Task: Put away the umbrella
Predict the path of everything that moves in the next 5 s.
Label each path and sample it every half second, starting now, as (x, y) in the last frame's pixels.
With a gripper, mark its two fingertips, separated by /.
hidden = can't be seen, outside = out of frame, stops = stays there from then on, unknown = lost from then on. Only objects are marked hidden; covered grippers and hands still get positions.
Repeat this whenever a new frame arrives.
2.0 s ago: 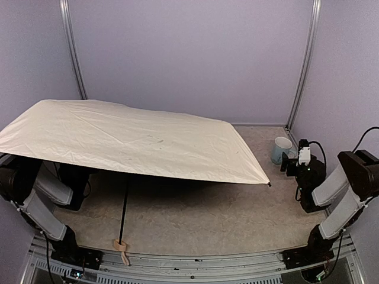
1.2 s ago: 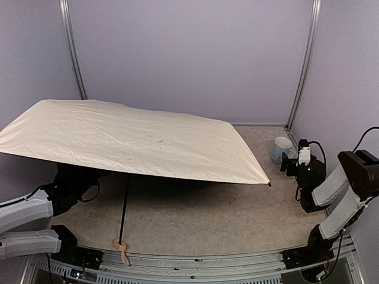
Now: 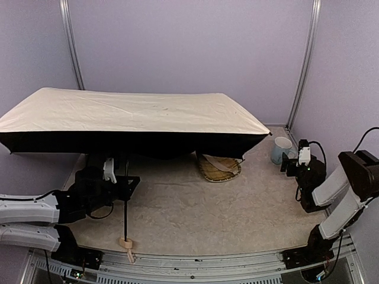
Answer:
beige umbrella with black lining: (134, 127) (146, 81) (160, 59) (177, 63) (186, 71) (188, 79) (188, 87) (197, 80) (200, 69) (203, 67) (205, 67)
robot's left gripper: (137, 177)/(138, 178) (149, 132)/(150, 132) (176, 108)/(177, 108) (193, 124)/(193, 124) (202, 135)/(203, 136) (204, 135)/(205, 135) (204, 138)/(206, 141) (200, 158)/(203, 161) (202, 162)/(202, 163) (206, 166)/(206, 166) (208, 167)/(209, 167)
robot's right gripper: (284, 153)/(305, 152) (285, 120)/(304, 120) (239, 137)/(245, 122) (199, 85)/(204, 81) (186, 89)/(190, 89) (187, 86)/(190, 86) (190, 87)/(191, 87) (200, 81)/(201, 81) (205, 79)/(209, 80) (209, 73)/(212, 77) (206, 71)/(208, 75)

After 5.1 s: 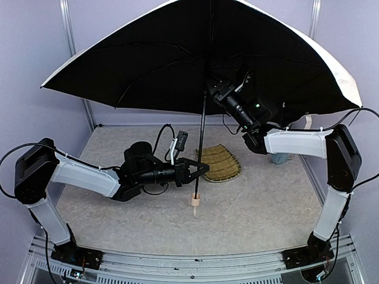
beige umbrella with black lining: (205, 67) (204, 69) (199, 72) (190, 74) (188, 74) (189, 76) (187, 83) (185, 99) (187, 102) (190, 101) (190, 93)
robot's left gripper: (208, 167)/(209, 167) (207, 165)/(208, 166) (200, 161)/(200, 161) (196, 153)/(197, 154) (196, 153)/(197, 154) (196, 154)/(197, 154) (196, 154)/(197, 155) (185, 151)/(186, 152) stops
robot's right gripper: (206, 72)/(207, 76) (205, 74)/(205, 76) (205, 77)/(209, 80) (199, 75)/(213, 75) (193, 63)/(206, 62) (189, 72)/(197, 71) (191, 69)/(195, 69) (179, 70)/(182, 69) (178, 78)/(181, 76) (180, 83)/(184, 82) (180, 87)/(184, 85)

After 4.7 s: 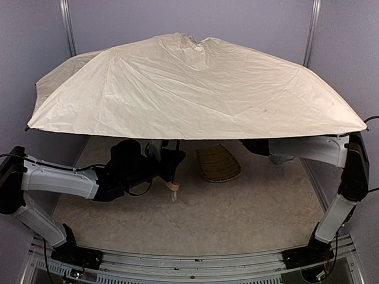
beige umbrella with black lining: (191, 96) (190, 91) (192, 82) (189, 98) (186, 115) (186, 121) (187, 128) (189, 132) (189, 136) (202, 122) (245, 95)
robot's left gripper: (183, 151)/(185, 151) (181, 151)/(182, 152) (180, 150)/(181, 151) (176, 118)/(177, 118) (179, 124)/(184, 127) (176, 128)/(189, 137) (186, 139)/(187, 139) (184, 139)/(184, 139) (182, 134)/(183, 135) (181, 132)/(187, 137) (177, 160)/(185, 170)
robot's right gripper: (180, 85)/(183, 83) (179, 89)/(182, 87) (177, 92)/(181, 91) (166, 118)/(169, 116) (175, 114)/(177, 113) (183, 108)/(186, 107) (179, 114)/(182, 112) (177, 123)/(180, 122) (176, 133)/(179, 131) (190, 123)/(192, 122) (234, 86)/(236, 85)

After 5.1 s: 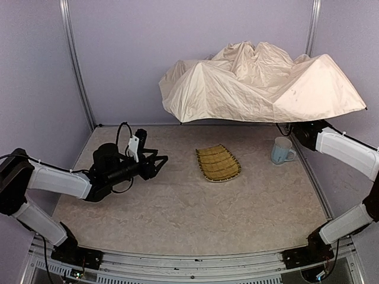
beige umbrella with black lining: (261, 88) (240, 124) (180, 170) (161, 186) (155, 199) (155, 202) (155, 202) (156, 196) (161, 168) (172, 128) (163, 146)
robot's left gripper: (157, 151)/(167, 157) (129, 138)/(140, 136) (124, 138)/(136, 135) (121, 144)/(135, 142) (125, 132)/(141, 135) (142, 152)/(153, 158) (138, 169)/(149, 173) (135, 164)/(147, 168) (125, 147)/(140, 152) (125, 132)/(140, 140) (141, 136)/(154, 138)
robot's right gripper: (249, 82)/(252, 81) (226, 113)/(228, 110) (181, 174)/(181, 170) (174, 205)/(171, 182) (187, 200)/(186, 174) (182, 185)/(182, 165) (176, 203)/(176, 191) (174, 195)/(174, 194) (185, 155)/(185, 154) (191, 130)/(192, 129) (185, 145)/(185, 144)

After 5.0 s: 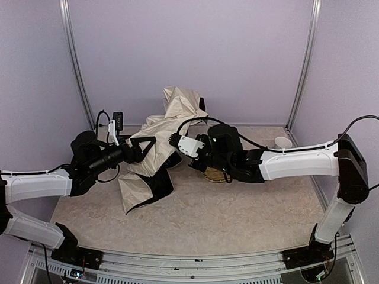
beige umbrella with black lining: (163, 146) (169, 145) (169, 146) (171, 151) (173, 159) (170, 161) (168, 162) (168, 150) (167, 138) (167, 128) (166, 125)
robot's left gripper: (141, 136)/(154, 138) (154, 136)/(162, 146) (151, 133)/(161, 145) (151, 150)/(161, 162) (148, 148)/(156, 158) (165, 152)/(166, 167) (159, 146)/(161, 153) (164, 149)/(164, 151) (159, 134)/(159, 137) stops
robot's right gripper: (185, 145)/(185, 144) (191, 145)/(192, 144) (189, 147)/(189, 146) (197, 148)/(197, 147) (198, 153)/(198, 152) (193, 154)/(193, 153) (191, 157)/(192, 156) (192, 159)/(194, 148) (216, 143)/(228, 118) (210, 164)/(212, 141) (194, 164)/(193, 152)

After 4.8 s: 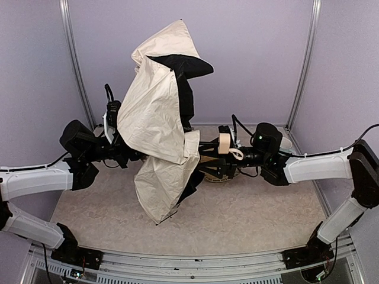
beige umbrella with black lining: (166, 124) (166, 127) (161, 134) (150, 94) (156, 98) (164, 115) (173, 133) (178, 142) (178, 139) (181, 141) (183, 143)
robot's left gripper: (160, 134)/(159, 138) (161, 136)/(161, 140) (158, 143)/(159, 145) (149, 94)/(151, 95) (156, 97)/(157, 99) (160, 119)/(160, 122) (170, 137)/(170, 141) (172, 148)/(172, 152) (168, 147)/(168, 152) (167, 142)/(166, 147) (176, 138)/(176, 142)
robot's right gripper: (196, 166)/(195, 151) (192, 147)/(192, 147) (228, 91)/(228, 91) (197, 171)/(197, 171) (184, 194)/(185, 182) (199, 178)/(205, 141) (194, 157)/(194, 132) (196, 161)/(196, 143) (222, 156)/(219, 129) (217, 158)/(213, 146) (204, 152)/(202, 145)

